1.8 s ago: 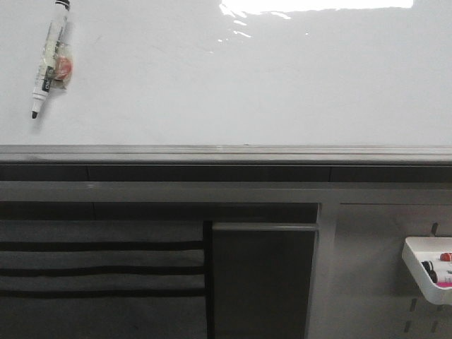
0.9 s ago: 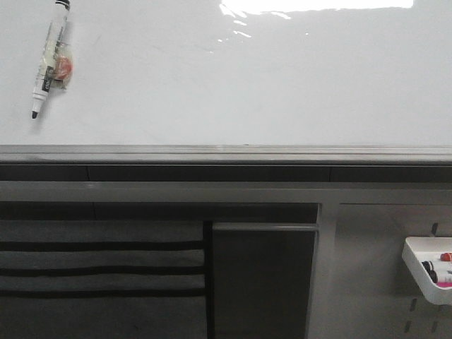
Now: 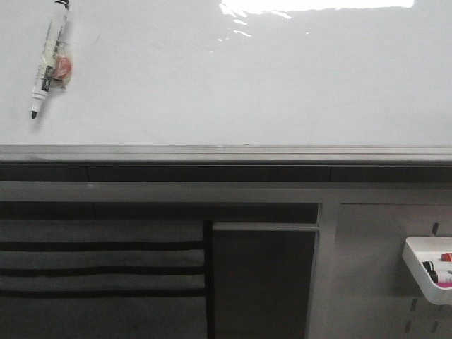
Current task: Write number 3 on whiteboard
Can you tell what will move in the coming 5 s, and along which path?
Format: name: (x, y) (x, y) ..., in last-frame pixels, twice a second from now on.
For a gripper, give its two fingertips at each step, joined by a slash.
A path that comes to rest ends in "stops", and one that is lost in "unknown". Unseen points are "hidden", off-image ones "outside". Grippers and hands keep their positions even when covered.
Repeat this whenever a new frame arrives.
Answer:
white marker with taped red magnet: (51, 58) (51, 58) (51, 58) (51, 58) (51, 58) (51, 58) (51, 58) (51, 58) (53, 57) (34, 45) (69, 31)
left gripper: outside outside outside outside outside outside (42, 85)/(30, 65) (57, 90)/(41, 63) (63, 89)/(47, 67) (26, 85)/(17, 55) (37, 94)/(26, 48)

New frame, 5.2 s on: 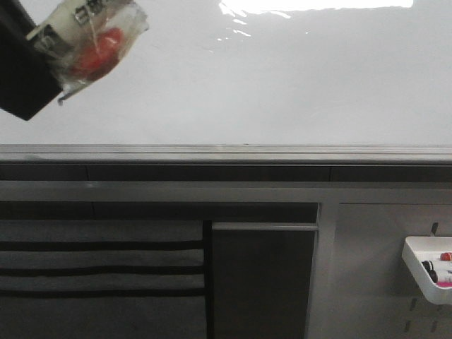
white marker with taped red magnet: (89, 25) (95, 23) (95, 23) (95, 23) (95, 24) (182, 0) (338, 37) (287, 26) (261, 35) (273, 59) (279, 74)
right gripper: outside (121, 0)/(161, 14) (119, 0)/(150, 3) (128, 8)/(156, 5) (131, 10)/(158, 7) outside (350, 21)/(369, 30) (295, 12)/(313, 20) (265, 23)/(281, 29) (275, 48)/(290, 51) (281, 63)/(297, 66)

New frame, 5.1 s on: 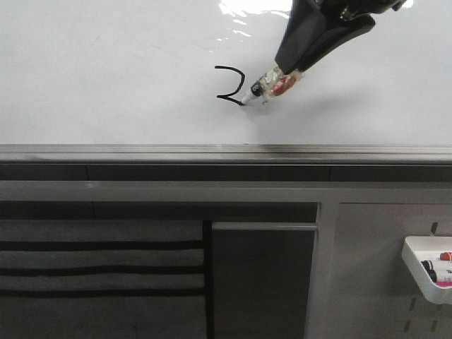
white marker with taped red magnet: (280, 77) (239, 93) (247, 14) (192, 14) (199, 11) (200, 11) (202, 12) (178, 7) (155, 2) (88, 17) (55, 32)
left gripper: outside outside outside outside (56, 37)/(53, 1) (148, 47)/(145, 11) (165, 64)/(157, 28) (148, 55)/(139, 24) (131, 46)/(121, 20) (77, 58)/(68, 23) (51, 75)/(44, 29)
right gripper: (282, 66)/(297, 69) (242, 83)/(257, 85) (266, 0)/(277, 0) (217, 1)/(230, 1) (223, 0)/(236, 0) (223, 0)/(238, 0) (225, 3)/(240, 1) outside outside outside outside

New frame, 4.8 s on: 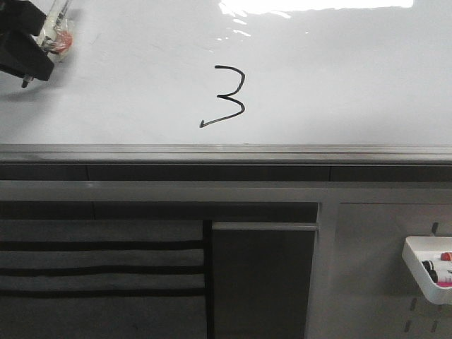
white marker with taped red magnet: (54, 30) (56, 35) (58, 40) (58, 42) stops
left gripper: (49, 72)/(41, 28) (54, 78)/(49, 31) (58, 83)/(55, 34) outside outside outside outside outside outside outside outside

